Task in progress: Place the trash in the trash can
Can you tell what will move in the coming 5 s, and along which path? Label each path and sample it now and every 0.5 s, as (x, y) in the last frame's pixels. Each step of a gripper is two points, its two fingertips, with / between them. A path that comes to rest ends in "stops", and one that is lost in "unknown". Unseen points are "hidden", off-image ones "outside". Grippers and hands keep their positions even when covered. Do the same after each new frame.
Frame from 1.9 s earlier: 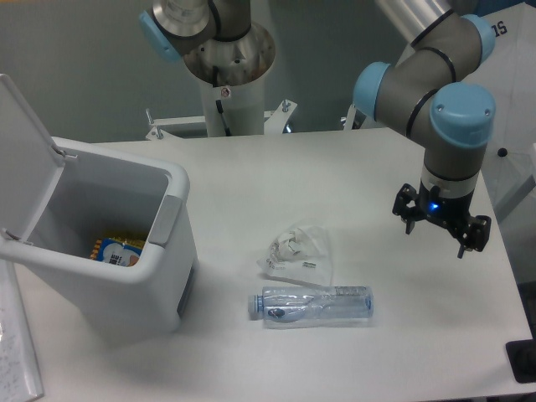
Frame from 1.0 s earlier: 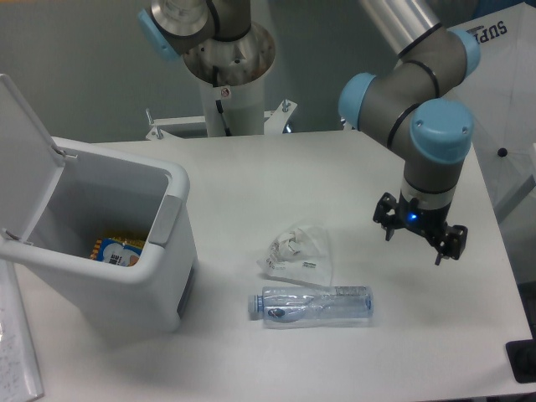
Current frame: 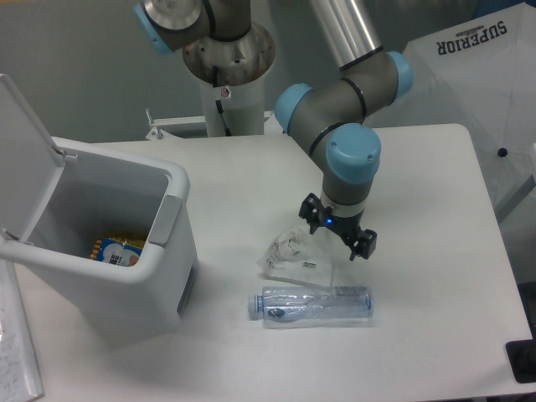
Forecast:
clear plastic bag: (299, 255) (299, 255) (291, 253) (295, 250) (302, 238) (307, 245) (294, 238) (177, 202) (107, 192) hidden hidden
gripper: (354, 255)/(317, 231) (324, 252)/(289, 227) (296, 255)/(267, 233) (281, 247)/(281, 247) (289, 233)/(289, 233) (296, 243)/(296, 243) (271, 231)/(271, 231) (159, 184)/(159, 184) (84, 186)/(64, 168) (107, 193)/(53, 146) (233, 235)/(168, 198)

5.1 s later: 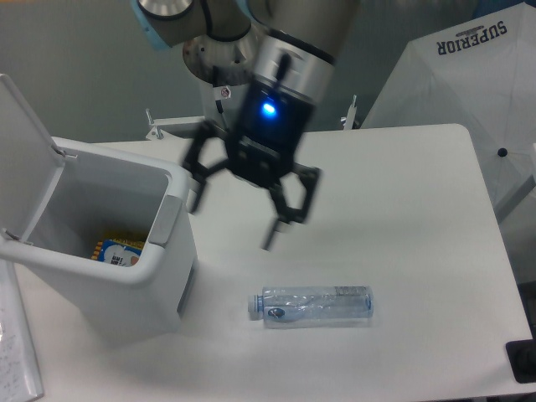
clear plastic bottle: (312, 305) (312, 305) (312, 305) (312, 305) (312, 305) (312, 305) (318, 284) (340, 286) (344, 300) (323, 299) (271, 280)
gripper: (258, 242)/(192, 209) (335, 303)/(277, 274) (323, 320)/(279, 288) (300, 311)/(269, 276) (293, 319)/(265, 283) (278, 329)/(255, 292) (272, 324)/(263, 309) (284, 326)/(280, 319) (295, 340)/(293, 337) (296, 348)/(292, 345) (252, 314)/(247, 310)

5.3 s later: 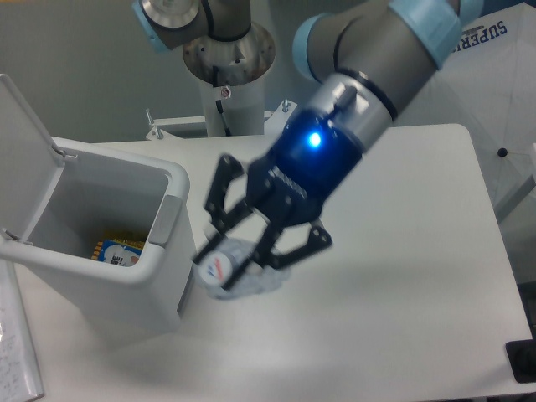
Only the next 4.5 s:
clear plastic bottle: (242, 269) (152, 207) (70, 167) (101, 224) (90, 221) stops
gripper: (219, 280)/(214, 275) (108, 159)/(103, 152) (0, 119)/outside (17, 151)/outside (120, 167)/(78, 103) (342, 215)/(281, 165) (419, 262)/(358, 225) (451, 284)/(388, 258) (489, 278)/(424, 264) (477, 268)/(417, 252)

